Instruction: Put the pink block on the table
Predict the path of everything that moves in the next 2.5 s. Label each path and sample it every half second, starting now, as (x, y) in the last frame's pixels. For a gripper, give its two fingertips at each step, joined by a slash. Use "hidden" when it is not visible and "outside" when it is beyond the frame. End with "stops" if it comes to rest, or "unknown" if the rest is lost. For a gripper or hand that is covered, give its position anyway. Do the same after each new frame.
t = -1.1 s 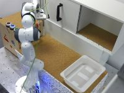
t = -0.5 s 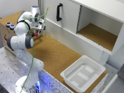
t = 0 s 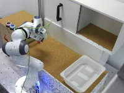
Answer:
pinkish-red block: (39, 41) (40, 44) (42, 46) (43, 48) stops
gripper: (41, 39)/(39, 39) (44, 44)/(42, 42) (45, 45)/(44, 44) (46, 44)/(42, 41) (44, 39)/(39, 36) (42, 37)/(36, 35)

